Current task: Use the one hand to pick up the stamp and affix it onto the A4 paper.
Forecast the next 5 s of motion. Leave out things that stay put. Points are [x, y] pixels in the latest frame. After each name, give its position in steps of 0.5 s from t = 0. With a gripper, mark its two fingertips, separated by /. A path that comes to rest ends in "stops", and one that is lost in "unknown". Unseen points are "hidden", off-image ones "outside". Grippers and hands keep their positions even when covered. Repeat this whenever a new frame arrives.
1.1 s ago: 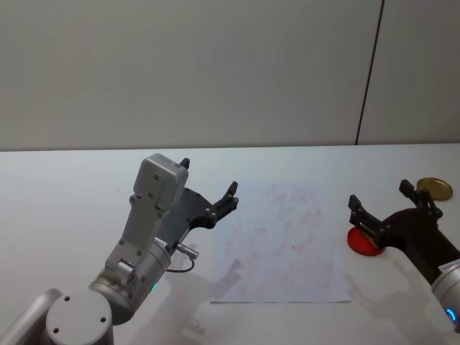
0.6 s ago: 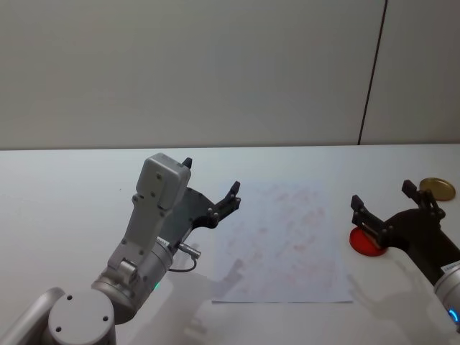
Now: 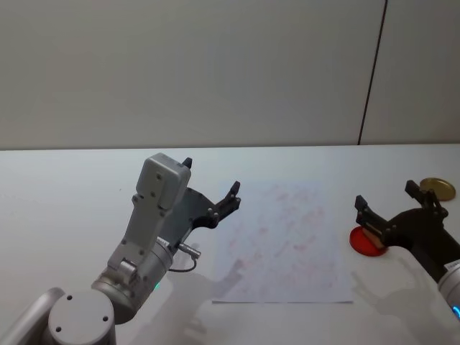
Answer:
wooden block stamp: [376, 231] [376, 231] [376, 231] [376, 231] [376, 231] [376, 231] [366, 227] [350, 218] [333, 216] [317, 230] [315, 238]
right gripper: [359, 197]/[409, 183] [362, 208]/[409, 195] [364, 219]/[408, 207] [366, 230]/[408, 219] [363, 237]/[399, 226] [366, 236]/[390, 230] [362, 230]/[377, 226] [348, 222]/[362, 218] [333, 219]/[346, 215] [318, 234]/[331, 229] [315, 243]/[328, 237]

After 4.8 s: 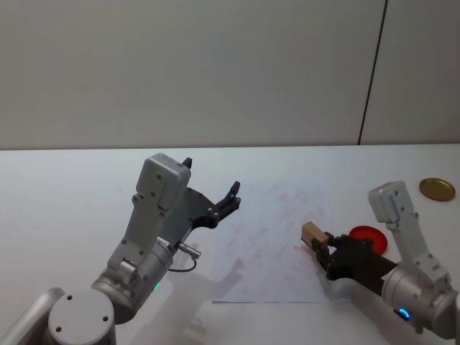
wooden block stamp: [315, 236] [316, 241] [317, 244] [327, 233] [339, 218] [351, 204] [365, 211] [374, 222] [374, 228] stops
right gripper: [315, 241]/[328, 235] [316, 246]/[328, 240] [316, 248]/[329, 242] [326, 237]/[339, 232] [339, 223]/[352, 218] [352, 208]/[365, 204] [365, 216]/[378, 212] [374, 227]/[387, 223] [370, 233]/[387, 226] [364, 236]/[394, 224] [364, 217]/[405, 202]

